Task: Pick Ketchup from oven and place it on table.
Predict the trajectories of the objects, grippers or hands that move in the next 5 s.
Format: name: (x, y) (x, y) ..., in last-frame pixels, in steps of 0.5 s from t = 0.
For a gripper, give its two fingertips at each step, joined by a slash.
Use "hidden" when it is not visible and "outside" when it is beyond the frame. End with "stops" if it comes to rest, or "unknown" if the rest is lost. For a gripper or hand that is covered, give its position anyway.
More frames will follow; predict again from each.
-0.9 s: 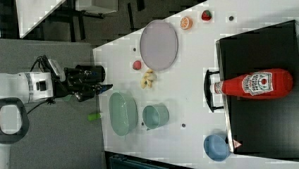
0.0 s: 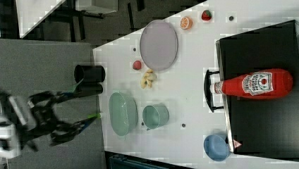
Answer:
red ketchup bottle: (256, 84) (256, 84) (256, 84) (256, 84) (256, 86) (255, 88) (255, 90) (189, 73) (138, 67) (113, 74) (135, 81)
black robot gripper: (100, 115)/(85, 93) (148, 112)/(137, 86) (196, 109)/(188, 78) (244, 105)/(239, 71) (248, 104)/(244, 73) (251, 104)/(246, 76) (253, 103)/(249, 79) (193, 85)/(183, 61) (147, 76)/(133, 55) (122, 79)/(107, 65) (143, 86)/(130, 72)

